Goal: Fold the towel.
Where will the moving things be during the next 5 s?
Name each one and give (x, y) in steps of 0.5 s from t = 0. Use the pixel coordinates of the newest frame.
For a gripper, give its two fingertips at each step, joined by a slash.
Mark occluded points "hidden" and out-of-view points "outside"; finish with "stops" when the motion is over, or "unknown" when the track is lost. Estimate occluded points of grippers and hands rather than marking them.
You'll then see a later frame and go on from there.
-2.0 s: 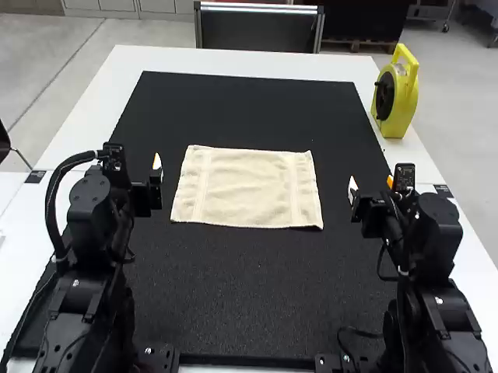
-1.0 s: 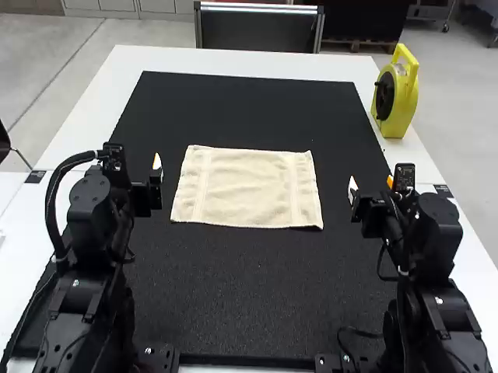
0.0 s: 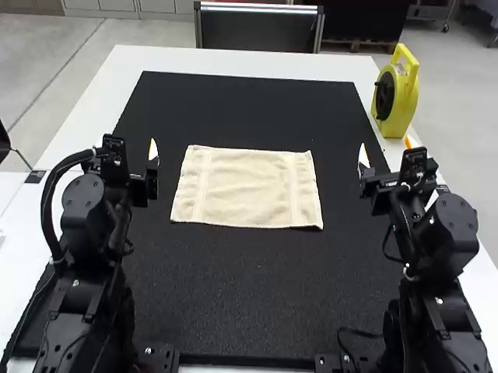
robot's left gripper: (110, 139)/(151, 142) (93, 96)/(139, 100) (114, 113)/(151, 110) (107, 115)/(143, 117) (128, 154)/(159, 155) (139, 143)/(167, 142) (152, 136)/(178, 136) (162, 139)/(187, 139) (166, 143)/(189, 143) (167, 142)/(190, 141) (169, 146)/(191, 145)
robot's right gripper: (367, 144)/(411, 133) (394, 94)/(440, 90) (379, 106)/(413, 114) (358, 148)/(387, 154) (347, 146)/(374, 147) (322, 162)/(347, 160) (319, 153)/(343, 151) (315, 154)/(339, 152) (309, 151)/(331, 149) (307, 147)/(329, 145) (306, 151)/(327, 150)

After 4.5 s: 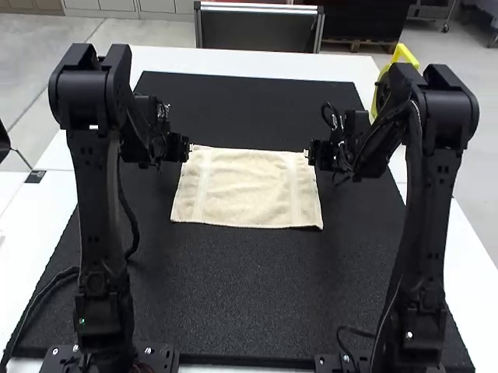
robot's left gripper: (167, 142)/(190, 141) (169, 146)/(191, 145) (173, 146)/(195, 145) (180, 144)/(199, 144) (180, 144)/(198, 144) (183, 144)/(195, 144) (182, 144)/(193, 144) (182, 145)/(193, 145) (183, 146)/(189, 146) (187, 145)/(187, 145) (188, 141)/(188, 141)
robot's right gripper: (307, 147)/(329, 145) (306, 151)/(327, 150) (305, 151)/(326, 149) (306, 149)/(325, 148) (306, 148)/(324, 148) (309, 147)/(320, 147) (310, 147)/(317, 147) (307, 148)/(317, 148) (310, 148)/(316, 148) (310, 148)/(310, 148) (310, 148)/(310, 148)

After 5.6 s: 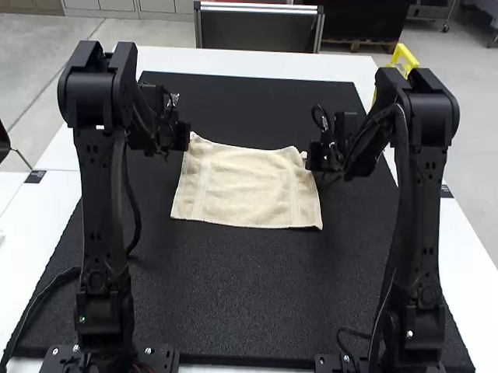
robot's left gripper: (190, 132)/(190, 132) (185, 136)/(185, 136) (183, 136)/(183, 136) (183, 127)/(183, 127) (177, 121)/(177, 121) (176, 122)/(176, 122) (175, 127)/(175, 127) (175, 139)/(175, 139) (174, 139)/(174, 139) (173, 145)/(173, 145) (170, 153)/(170, 153)
robot's right gripper: (306, 147)/(306, 147) (313, 141)/(313, 141) (317, 140)/(317, 140) (322, 133)/(322, 133) (323, 121)/(323, 121) (325, 120)/(325, 120) (326, 127)/(326, 127) (328, 136)/(328, 136) (329, 140)/(329, 140) (330, 142)/(330, 142) (330, 154)/(330, 154)

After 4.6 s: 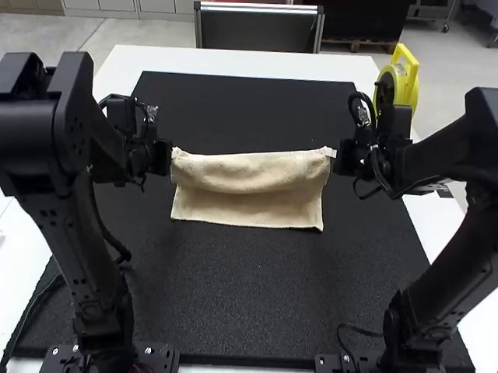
cream towel: (249, 188) (248, 192) (248, 196) (248, 199) (249, 202) (249, 207) stops
robot's left gripper: (174, 149)/(174, 149) (168, 156)/(168, 156) (165, 164)/(165, 164) (166, 172)/(166, 172) (167, 177)/(167, 177) (159, 179)/(168, 180) (155, 176)/(167, 178) (154, 172)/(166, 174) stops
robot's right gripper: (330, 144)/(330, 144) (330, 155)/(330, 155) (330, 164)/(330, 164) (333, 172)/(333, 172) (334, 183)/(334, 183) (334, 182)/(346, 183) (331, 183)/(356, 186) (343, 165)/(355, 166) (347, 169)/(347, 169) (343, 181)/(343, 181) (339, 199)/(339, 199)

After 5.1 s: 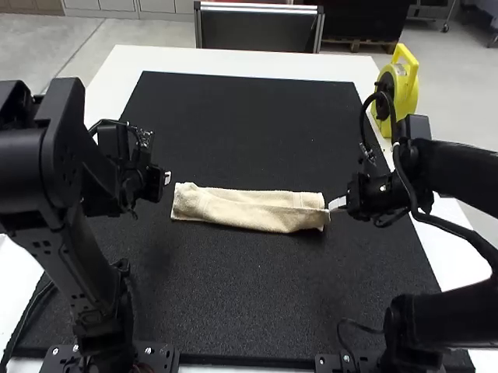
robot's right gripper: (334, 201)/(334, 201) (325, 212)/(325, 212) (325, 220)/(325, 220) (324, 219)/(324, 219) (322, 216)/(322, 216) (320, 214)/(320, 214) (319, 205)/(319, 205) (317, 202)/(317, 202) (316, 198)/(316, 198) (316, 191)/(316, 191) (313, 174)/(319, 175)

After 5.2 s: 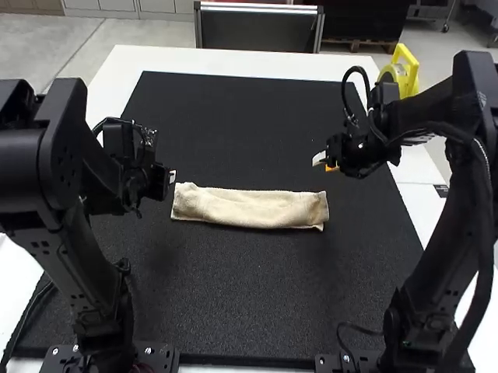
robot's right gripper: (315, 158)/(328, 160) (338, 168)/(352, 172) (337, 190)/(353, 193) (332, 202)/(349, 204) (322, 197)/(340, 197) (317, 203)/(335, 203) (312, 202)/(329, 202) (309, 202)/(326, 203) (305, 201)/(314, 201) (309, 199)/(309, 199) (309, 194)/(309, 194)

